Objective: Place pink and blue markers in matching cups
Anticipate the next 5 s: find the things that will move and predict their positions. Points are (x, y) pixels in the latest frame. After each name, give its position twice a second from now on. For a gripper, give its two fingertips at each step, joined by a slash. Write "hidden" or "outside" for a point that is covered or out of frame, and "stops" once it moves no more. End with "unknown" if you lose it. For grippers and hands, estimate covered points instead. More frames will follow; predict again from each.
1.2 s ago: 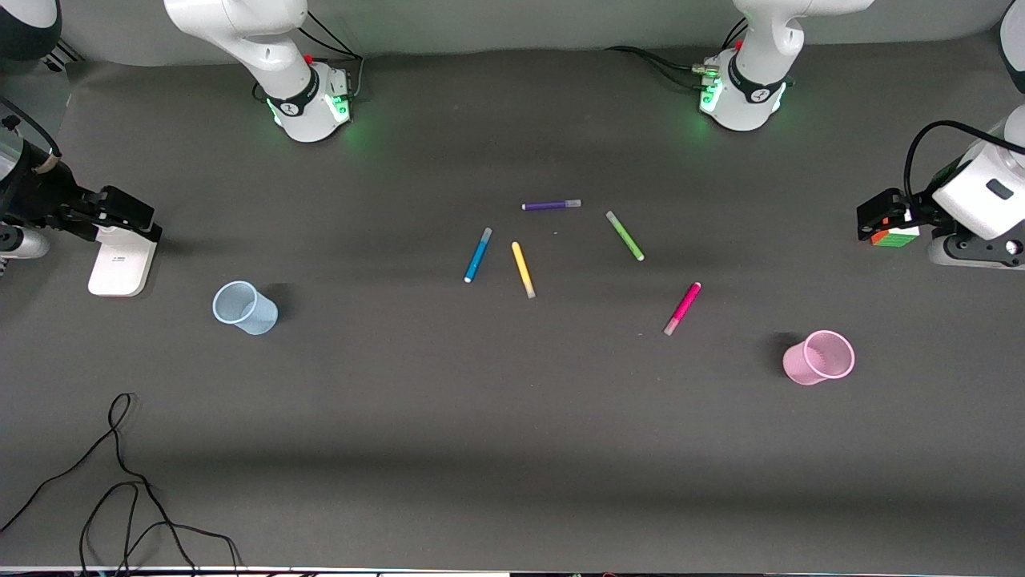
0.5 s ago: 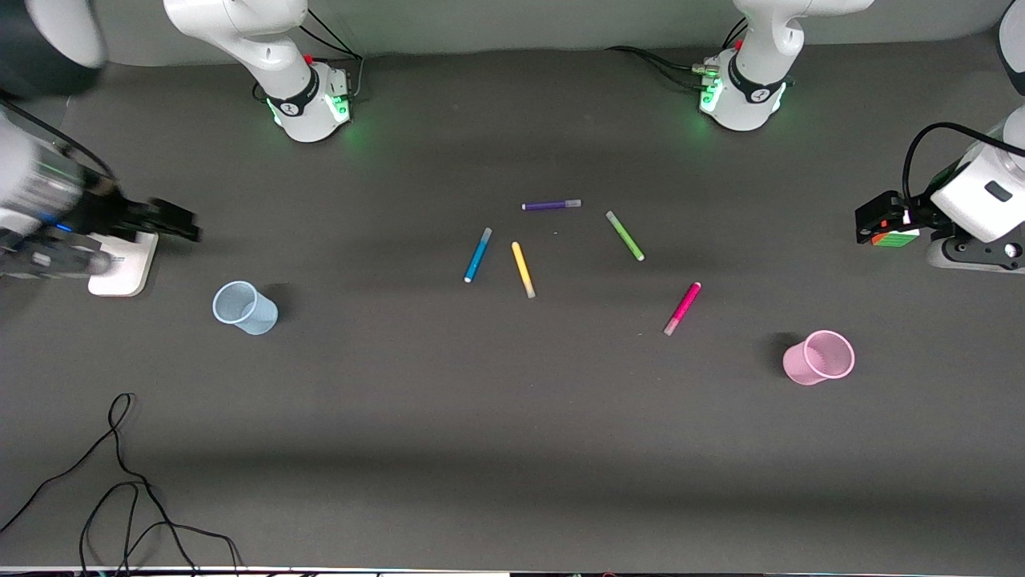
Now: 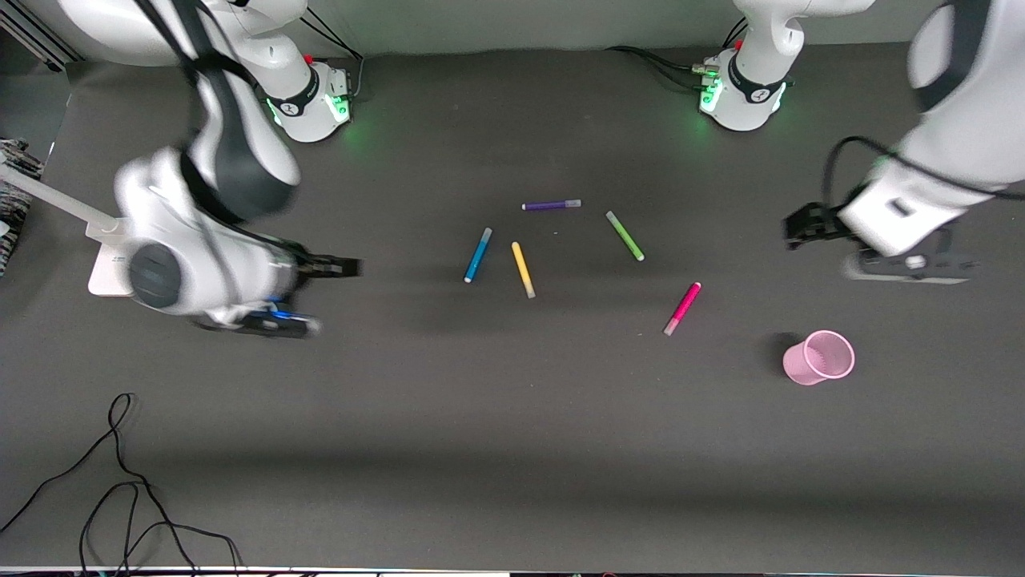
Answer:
blue marker: (477, 255) (477, 255) (477, 255) (477, 255) (478, 253) (481, 248) (481, 248) (481, 248) (481, 248) (480, 250) (462, 274)
pink marker: (682, 308) (682, 308) (682, 308) (682, 308) (682, 308) (682, 308) (682, 308) (710, 308) (781, 295) (854, 289) (861, 310)
robot's left gripper: (795, 244)/(860, 247) (725, 249)/(785, 256) (717, 256)/(773, 265) (686, 274)/(731, 283) (676, 274)/(716, 286) (665, 283)/(700, 295) (680, 287)/(690, 290) (695, 286)/(703, 288) (777, 261)/(788, 262) (868, 249)/(879, 249) (859, 290)/(870, 290)
robot's right gripper: (303, 261)/(351, 264) (400, 280)/(441, 290) (445, 278)/(481, 290) (453, 275)/(485, 285) (467, 274)/(473, 276) (466, 271)/(467, 271) (453, 272)/(461, 274) (460, 252)/(492, 259) (463, 257)/(486, 263) (470, 260)/(480, 262) (460, 283)/(467, 285)

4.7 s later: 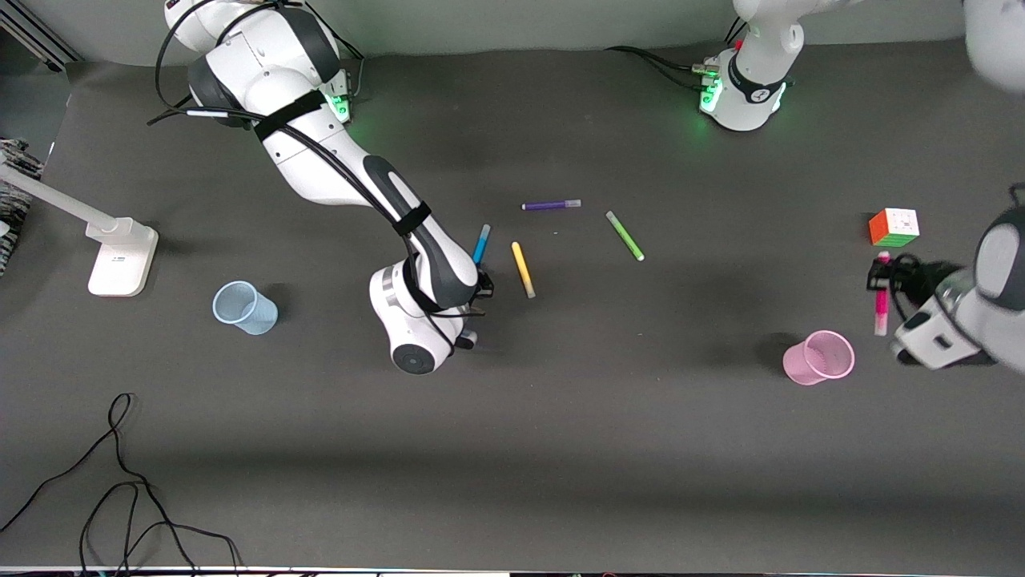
blue marker: (479, 252) (447, 292) (363, 303) (279, 313) (227, 315) (217, 310) (222, 309) (232, 310) stops
pink marker: (881, 293) (846, 324) (836, 336) (827, 348) stops
robot's left gripper: (877, 263)/(888, 263) (842, 299)/(852, 299) (826, 307)/(835, 307) (826, 310)/(838, 310) (815, 317)/(866, 319) (876, 310)/(937, 313) (874, 277)/(937, 280) (872, 249)/(940, 255) (867, 238)/(936, 244) stops
robot's right gripper: (470, 263)/(477, 265) (433, 304)/(440, 307) (292, 349)/(300, 354) (241, 333)/(248, 338) (214, 315)/(221, 319) (190, 312)/(199, 315) (205, 310)/(216, 313) (190, 307)/(226, 316) (166, 298)/(212, 315) (144, 270)/(192, 292) (134, 250)/(184, 272)

